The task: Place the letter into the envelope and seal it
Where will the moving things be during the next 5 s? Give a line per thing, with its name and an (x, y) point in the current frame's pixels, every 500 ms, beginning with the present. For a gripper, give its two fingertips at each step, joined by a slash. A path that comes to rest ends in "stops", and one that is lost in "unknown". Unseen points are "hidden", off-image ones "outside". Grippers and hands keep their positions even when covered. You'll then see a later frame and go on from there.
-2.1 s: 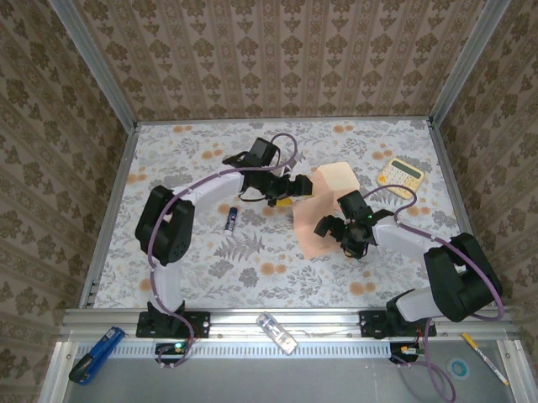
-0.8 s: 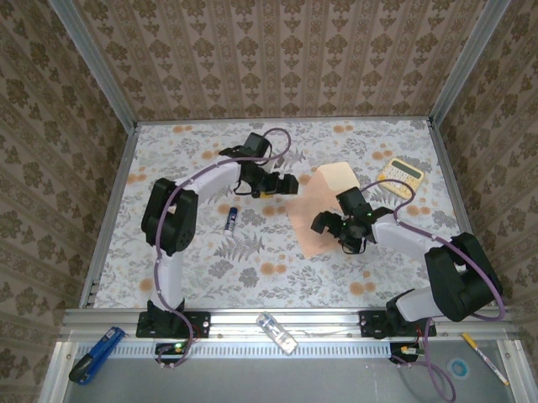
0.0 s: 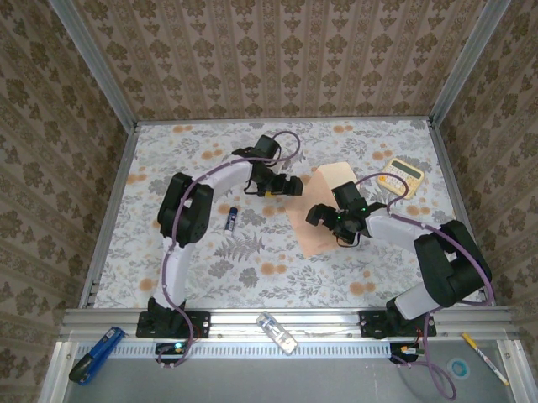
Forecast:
peach letter sheet: (320, 217) (316, 213) (314, 211) (313, 209) (313, 207) (313, 208) (313, 208) (312, 212) (302, 206) (291, 199) (293, 202)
robot's left gripper: (276, 195)/(298, 195) (277, 199)/(299, 201) (278, 198)/(300, 199) (285, 198)/(305, 192) (288, 189)/(304, 178) (287, 192)/(300, 185) (287, 195)/(287, 195) (282, 199)/(282, 199) (276, 193)/(276, 193) (272, 183)/(272, 183) (275, 191)/(275, 192)
robot's right gripper: (311, 220)/(335, 233) (307, 216)/(330, 229) (305, 214)/(327, 226) (303, 211)/(325, 224) (302, 211)/(324, 223) (302, 211)/(324, 223) (302, 211)/(324, 223) (306, 217)/(329, 230) (313, 197)/(336, 213) (302, 168)/(323, 185) (294, 164)/(311, 180)

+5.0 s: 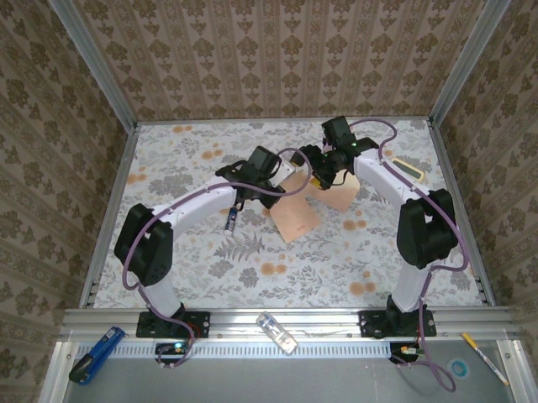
peach letter sheet: (293, 202) (292, 205) (291, 207) (291, 211) (299, 209) (299, 210) (288, 206) (281, 203) (287, 211) (288, 211) (280, 190)
robot's left gripper: (275, 191)/(275, 192) (275, 191)/(276, 192) (277, 194)/(277, 194) (278, 192)/(278, 192) (261, 184)/(280, 207) (228, 182)/(255, 190) (247, 188)/(267, 184) (257, 189)/(272, 183) (258, 192)/(272, 185) (256, 196)/(271, 190) (255, 190)/(267, 184)
robot's right gripper: (294, 164)/(311, 180) (293, 170)/(309, 185) (290, 171)/(302, 182) (290, 184)/(293, 187) (291, 186)/(292, 186) (291, 189)/(291, 190) (283, 187)/(283, 187) (280, 188)/(280, 188) (283, 202)/(283, 202) (283, 202)/(283, 202) (279, 178)/(279, 179)

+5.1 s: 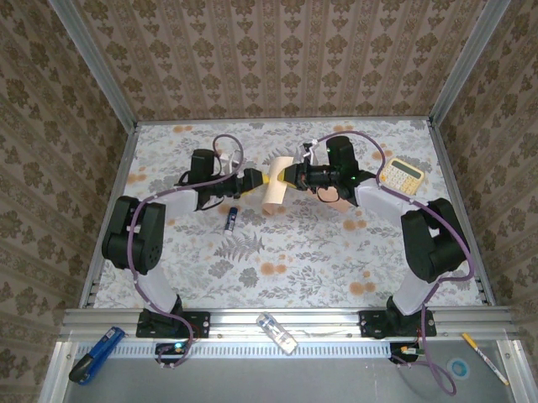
peach letter sheet: (277, 185) (272, 171) (269, 159) (267, 158) (265, 160) (262, 163) (262, 164) (262, 165) (263, 164) (264, 158) (265, 154)
robot's left gripper: (256, 187)/(267, 180) (258, 169)/(261, 160) (256, 168)/(260, 160) (260, 165)/(262, 157) (259, 163)/(261, 155) (259, 162)/(260, 158) (259, 164)/(259, 163) (259, 166)/(259, 166) (258, 161)/(258, 161) (259, 154)/(259, 154) (259, 151)/(260, 151)
robot's right gripper: (279, 178)/(279, 178) (275, 165)/(276, 166) (268, 154)/(268, 155) (266, 153)/(266, 153) (266, 155)/(266, 155) (268, 164)/(268, 164) (269, 166)/(269, 166) (271, 168)/(272, 170) (284, 161)/(295, 171) (279, 170)/(286, 177) (271, 169)/(275, 174)

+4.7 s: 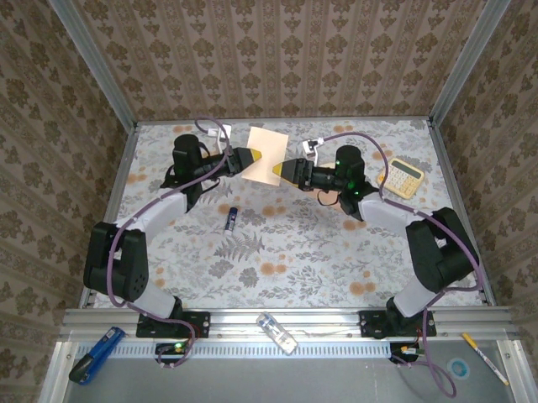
peach letter sheet: (265, 156) (265, 153) (265, 154) (262, 161) (260, 168) (258, 168) (257, 159) (258, 154) (259, 154) (261, 155) (267, 151)
robot's left gripper: (260, 155)/(260, 155) (260, 152)/(260, 152) (258, 154)/(260, 152) (253, 155)/(254, 153) (247, 153)/(248, 152) (247, 150)/(247, 150) (239, 139)/(239, 139) stops
robot's right gripper: (274, 169)/(280, 175) (271, 168)/(273, 171) (272, 169)/(272, 169) (270, 177)/(270, 177) (270, 183)/(270, 183) (270, 182)/(271, 184) (287, 173)/(295, 181) (273, 184)/(281, 194) (261, 172)/(266, 183) (260, 167)/(262, 176) (263, 167)/(264, 169)

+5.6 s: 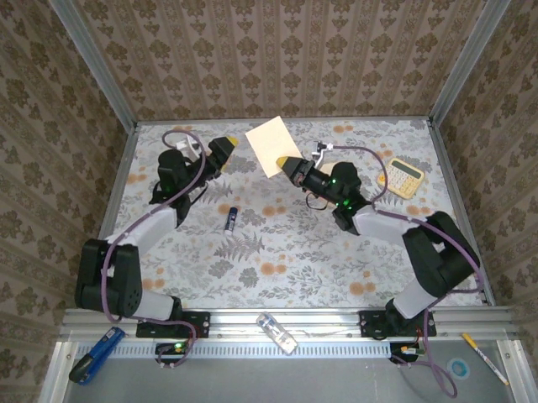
peach letter sheet: (274, 147) (280, 160) (286, 172) (286, 175) (284, 172) (281, 172) (278, 174) (275, 175) (272, 175) (269, 176) (267, 176)
robot's left gripper: (229, 154)/(235, 142) (212, 143)/(231, 140) (238, 166)/(255, 167) (249, 174)/(266, 176) (254, 174)/(270, 176) (259, 175)/(274, 176) (248, 165)/(264, 165) (244, 172)/(260, 172) (238, 173)/(255, 171) (233, 158)/(249, 161) (246, 172)/(261, 176)
robot's right gripper: (278, 161)/(278, 161) (299, 170)/(299, 170) (299, 183)/(299, 183) (295, 183)/(295, 183) (293, 181)/(293, 181) (285, 181)/(285, 181) (284, 183)/(284, 183) (283, 181)/(284, 181) (282, 179)/(282, 179) (281, 185)/(281, 185) (277, 185)/(277, 185)

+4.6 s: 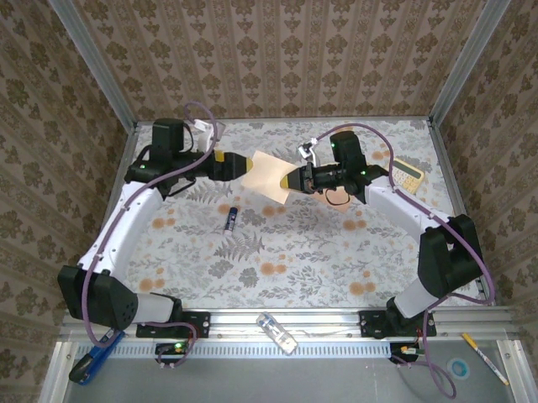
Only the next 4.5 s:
peach letter sheet: (269, 177) (266, 176) (266, 171) (263, 171) (260, 171) (258, 172) (254, 176) (253, 178) (253, 169) (252, 160)
robot's left gripper: (235, 161)/(251, 164) (246, 172)/(262, 175) (247, 168)/(262, 171) (249, 161)/(260, 161) (251, 161)/(260, 161) (239, 172)/(252, 172) (227, 171)/(240, 170) (233, 173)/(239, 174) (236, 173)/(236, 173) (234, 155)/(234, 155)
robot's right gripper: (281, 185)/(281, 185) (276, 184)/(276, 184) (271, 178)/(271, 178) (267, 177)/(267, 177) (264, 178)/(264, 178) (264, 178)/(264, 178) (266, 184)/(266, 184) (267, 187)/(267, 187) (266, 184)/(268, 187) (266, 176)/(267, 180)

